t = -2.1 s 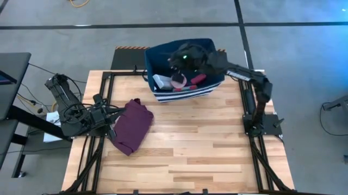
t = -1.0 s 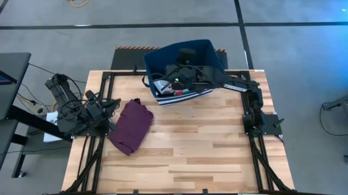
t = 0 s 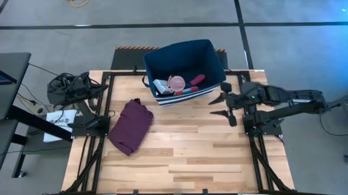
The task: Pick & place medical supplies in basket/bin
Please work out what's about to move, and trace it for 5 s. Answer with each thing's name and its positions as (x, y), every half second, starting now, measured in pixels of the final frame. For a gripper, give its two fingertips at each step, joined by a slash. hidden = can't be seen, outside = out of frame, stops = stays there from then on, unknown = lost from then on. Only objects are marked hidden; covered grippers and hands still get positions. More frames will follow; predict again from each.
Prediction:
left gripper: (108, 86)/(108, 87) (115, 119)/(115, 121) (129, 116)/(129, 118) (134, 112)/(134, 114) (136, 115)/(136, 116) (138, 118)/(138, 119) (137, 119)/(137, 120) (134, 121)/(134, 122) (134, 122)/(134, 123) (135, 120)/(135, 121) (136, 119)/(136, 120)
right gripper: (208, 104)/(210, 113) (213, 108)/(215, 116) (213, 110)/(215, 118) (223, 113)/(226, 121) (225, 115)/(229, 123) (226, 115)/(229, 123) (220, 119)/(224, 127) (219, 121)/(223, 129) stops

